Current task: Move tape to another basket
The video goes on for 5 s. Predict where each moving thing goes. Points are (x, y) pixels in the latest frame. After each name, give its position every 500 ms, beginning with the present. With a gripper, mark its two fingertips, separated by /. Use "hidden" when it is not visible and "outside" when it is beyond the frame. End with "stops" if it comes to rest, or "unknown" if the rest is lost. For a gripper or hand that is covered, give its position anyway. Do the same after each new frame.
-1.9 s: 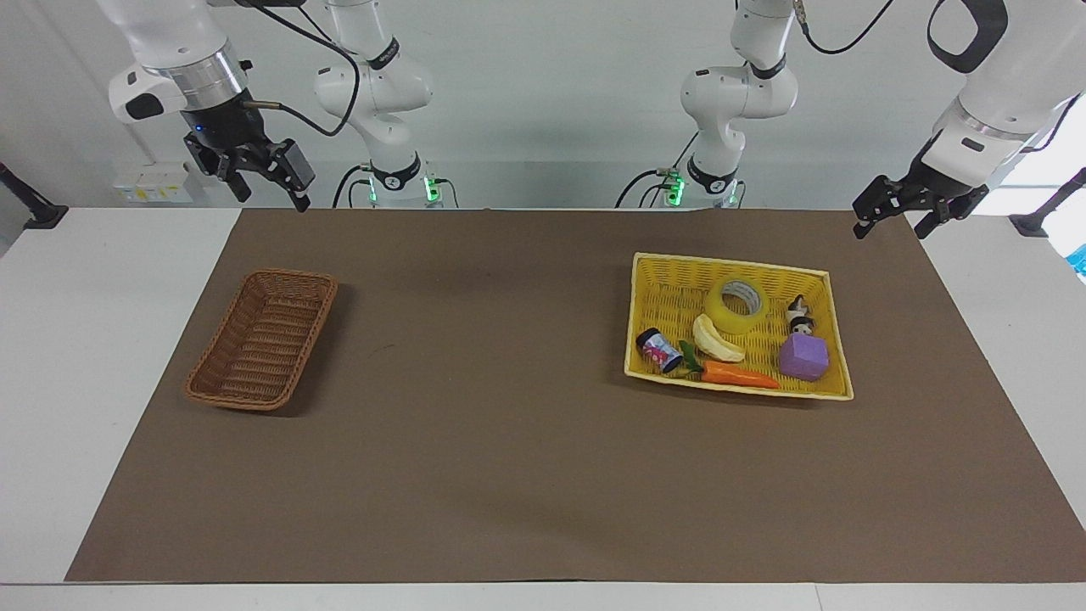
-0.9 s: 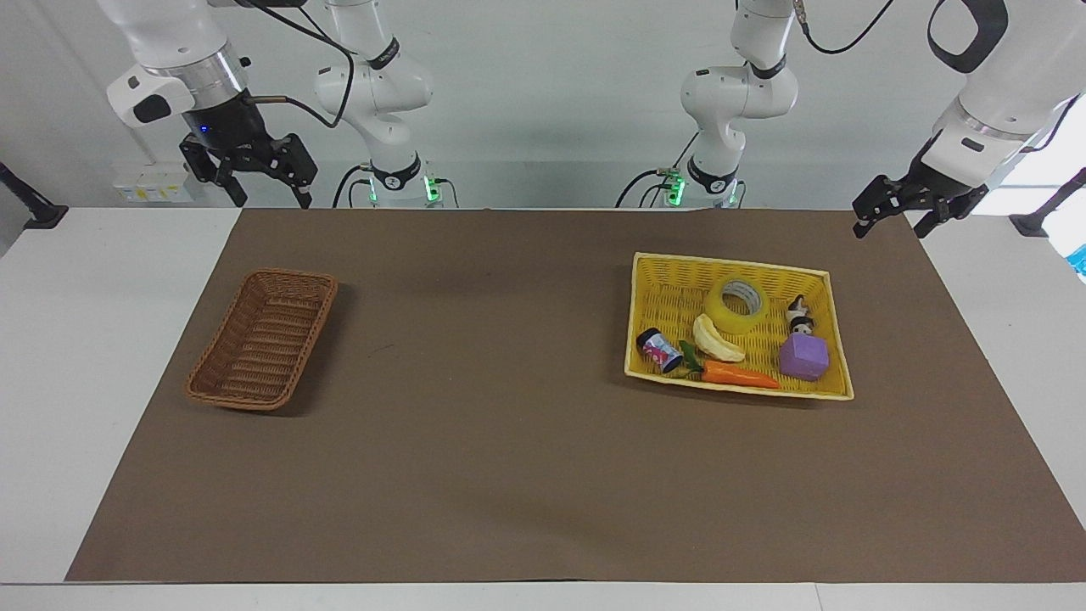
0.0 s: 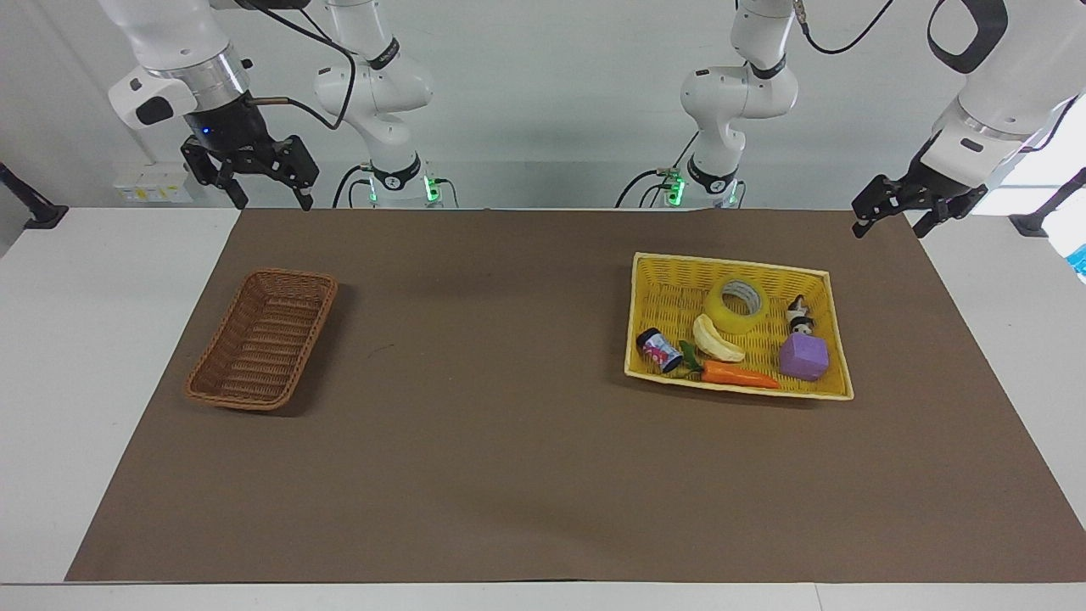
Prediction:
robot's left gripper: (861, 233)/(918, 232) (861, 233)/(918, 232) (862, 232)/(918, 232) (863, 233)/(919, 232) (861, 233)/(917, 233) (857, 233)/(913, 233) (836, 238)/(892, 239) (796, 253)/(848, 256) (756, 280)/(800, 283) (741, 301)/(769, 301) (746, 303)/(755, 303)

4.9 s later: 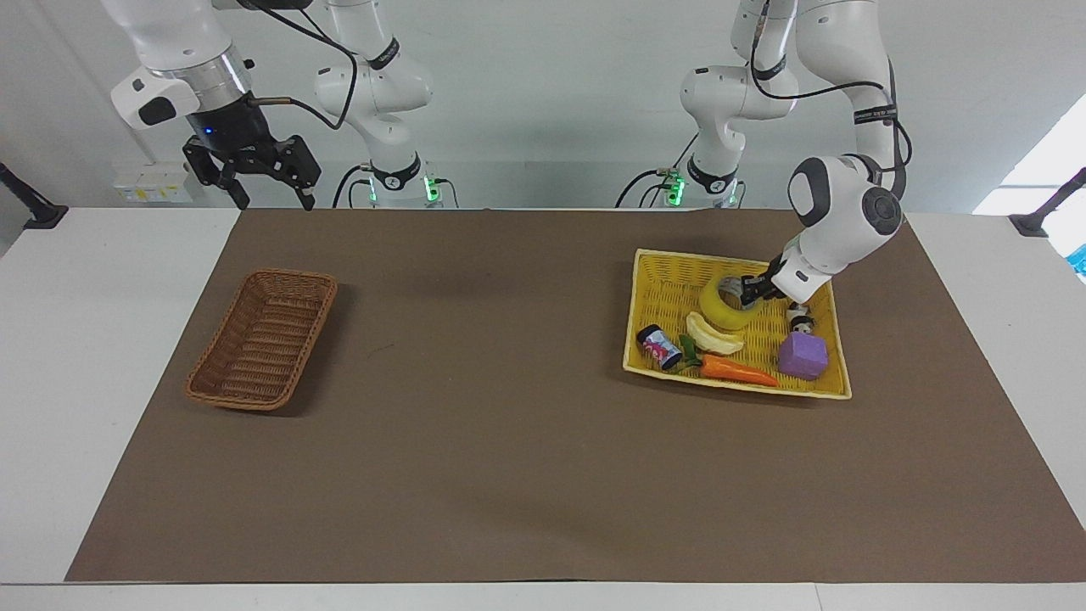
yellow tape roll: (730, 302) (748, 290) (749, 282) (712, 275) (632, 264) (560, 248) (518, 224) (499, 216) (493, 216) (491, 214) (472, 216)
robot's left gripper: (746, 304)/(754, 304) (763, 294)/(773, 294) (772, 287)/(781, 288) (728, 284)/(737, 285) (648, 273)/(655, 277) (561, 258)/(569, 262) (528, 232)/(536, 237) (510, 223)/(518, 229) (506, 218)/(521, 229) (523, 195)/(552, 220) (618, 232)/(647, 249)
robot's right gripper: (247, 205)/(308, 206) (247, 205)/(308, 206) (295, 206)/(355, 200) (390, 192)/(444, 187) (430, 191)/(480, 184) (485, 207)/(530, 198) (480, 213)/(525, 196) (478, 218)/(513, 204) (494, 214)/(498, 212) (495, 212)/(495, 212) (484, 214)/(484, 214)

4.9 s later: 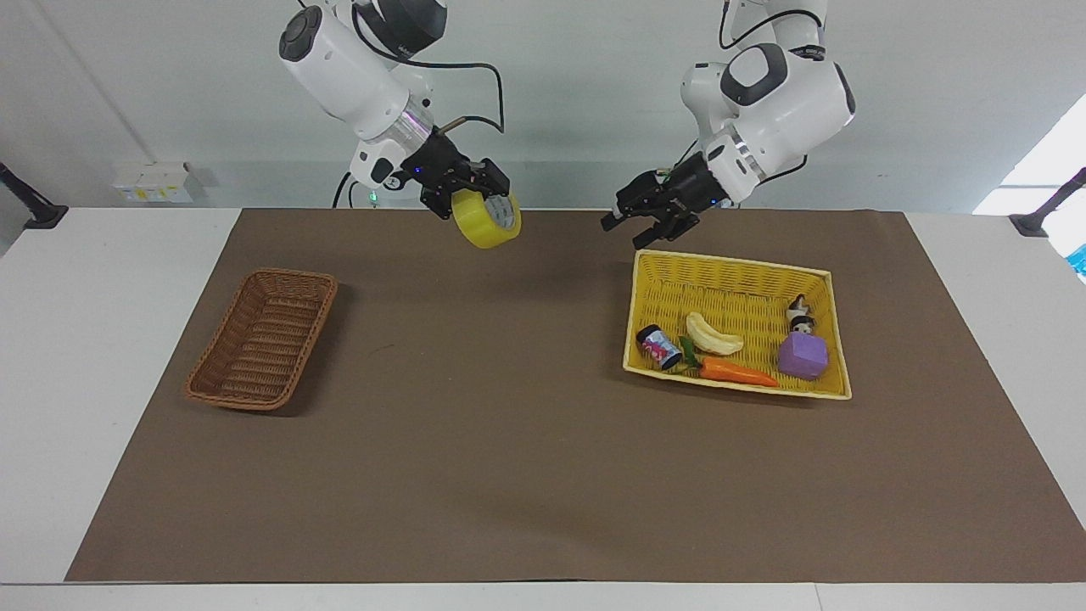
yellow tape roll: (487, 216) (380, 221) (307, 237) (278, 271) (275, 300) (272, 311) (273, 316) stops
robot's left gripper: (606, 227)/(634, 245) (696, 259)/(735, 266) (762, 262)/(816, 267) (802, 242)/(863, 249) (801, 228)/(861, 234) (805, 212)/(866, 219) stops
robot's right gripper: (490, 214)/(490, 214) (389, 219)/(389, 219) (313, 234)/(313, 234) (284, 282)/(284, 282) (279, 306)/(279, 306) (274, 316)/(279, 313) (256, 321)/(280, 303) (220, 326)/(251, 302) (200, 310)/(248, 292) (243, 274)/(301, 266) (285, 245)/(342, 245)

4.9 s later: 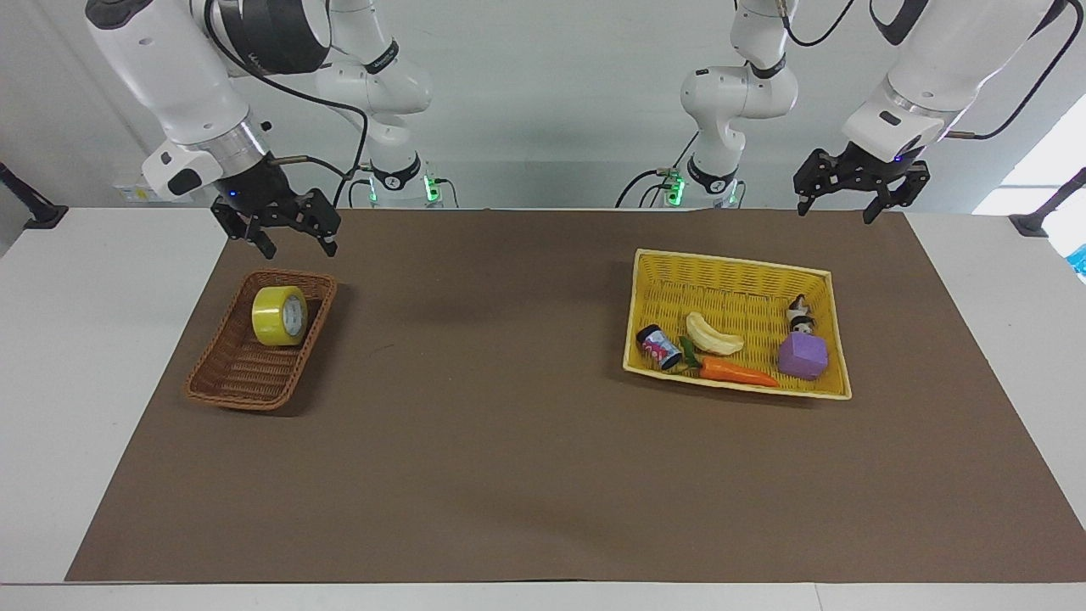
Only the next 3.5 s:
robot's right gripper: (275, 254)/(332, 252) (284, 209)/(345, 213) (271, 194)/(332, 199) stops

